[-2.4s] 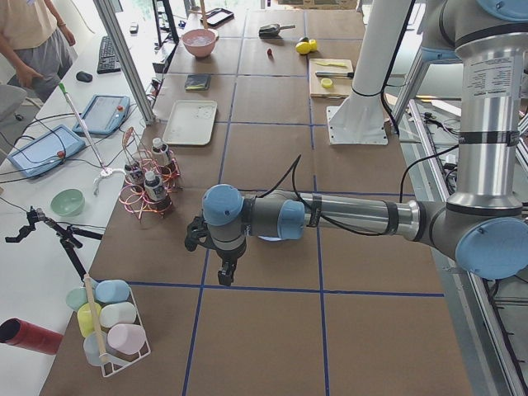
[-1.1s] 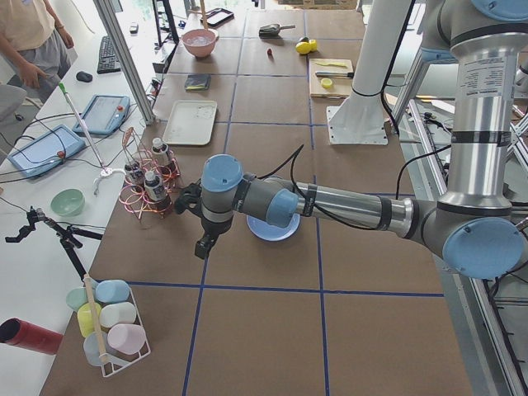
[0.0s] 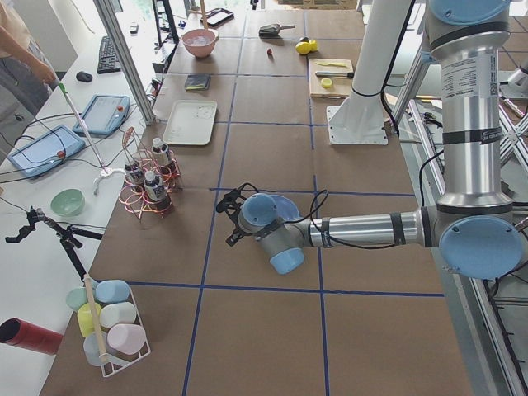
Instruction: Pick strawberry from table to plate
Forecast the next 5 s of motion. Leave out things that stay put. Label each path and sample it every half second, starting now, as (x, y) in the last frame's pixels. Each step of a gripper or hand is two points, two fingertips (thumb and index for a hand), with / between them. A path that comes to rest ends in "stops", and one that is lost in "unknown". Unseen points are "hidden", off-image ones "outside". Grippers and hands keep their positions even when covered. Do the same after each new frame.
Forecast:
blue plate: (273, 212) (273, 212) (273, 210) (273, 206) (262, 163) (259, 130) (263, 121) (265, 120) stops
human hand on the left: (58, 79)/(54, 85) (49, 78)/(45, 84) (45, 77)/(40, 83) outside outside outside outside outside outside outside outside
human hand on the right: outside outside (41, 47)/(44, 52) (51, 53)/(54, 58) outside (73, 21)/(77, 26) outside outside outside outside outside
robot's left gripper: (233, 239)/(250, 222) (252, 245)/(257, 231) (262, 244)/(266, 232) (264, 232)/(265, 231) (254, 185)/(254, 184) (248, 145)/(249, 144) (261, 135)/(262, 134) (261, 138)/(262, 132) (234, 154)/(243, 138) (207, 214)/(220, 195) (225, 272)/(237, 246)
robot's right gripper: (254, 13)/(252, 9) (255, 14)/(253, 9) (255, 14)/(253, 9) (255, 14)/(253, 9) (256, 14)/(254, 9) (256, 14)/(254, 9) (256, 14)/(254, 9) (256, 14)/(254, 9) (254, 14)/(250, 9) (255, 24)/(251, 18) (257, 31)/(253, 26)

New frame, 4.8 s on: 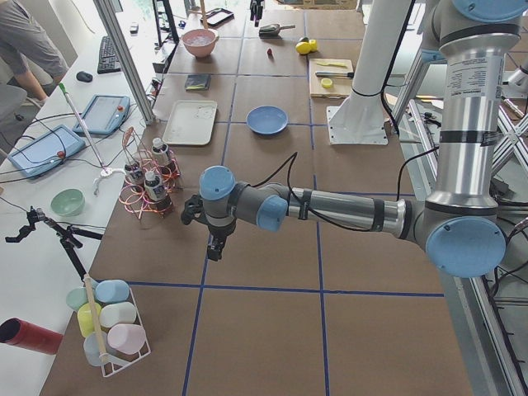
red strawberry: (270, 52) (270, 52) (270, 52) (270, 52) (270, 52) (266, 66) (261, 84) (256, 102) (262, 113) (268, 120) (268, 120)
human hand on the left: outside outside (26, 41)/(22, 50) (40, 36)/(37, 44) (55, 30)/(53, 38) outside outside outside outside outside outside
human hand on the right: outside outside outside outside (82, 6)/(86, 11) (76, 14)/(80, 19) (68, 24)/(72, 30) (60, 35)/(64, 40) (71, 42)/(78, 47) (82, 47)/(91, 52) (76, 48)/(82, 54)
robot's left gripper: (218, 257)/(230, 233) (230, 290)/(243, 262) stops
robot's right gripper: (256, 30)/(252, 24) (258, 34)/(254, 28) (263, 44)/(260, 37) (267, 55)/(263, 48) (269, 57)/(266, 52) (266, 56)/(265, 53) (251, 67)/(250, 65) (250, 100)/(250, 97) (259, 122)/(259, 118) (264, 124)/(263, 121) (249, 109)/(248, 100)

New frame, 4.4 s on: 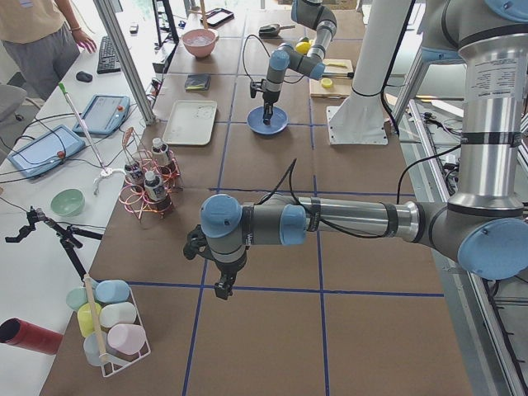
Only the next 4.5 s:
human hand on the right: (84, 46)/(93, 52) (77, 48)/(84, 53) (70, 50)/(75, 55) (68, 55)/(76, 58) (69, 63)/(83, 61) (70, 59)/(84, 59) (71, 54)/(85, 56) (74, 49)/(88, 52) (76, 48)/(90, 51) (78, 47)/(92, 49)
robot's right gripper: (264, 124)/(263, 121) (254, 116)/(253, 108) (235, 77)/(234, 68) (241, 35)/(236, 26) (254, 15)/(251, 6) (264, 14)/(263, 7) stops

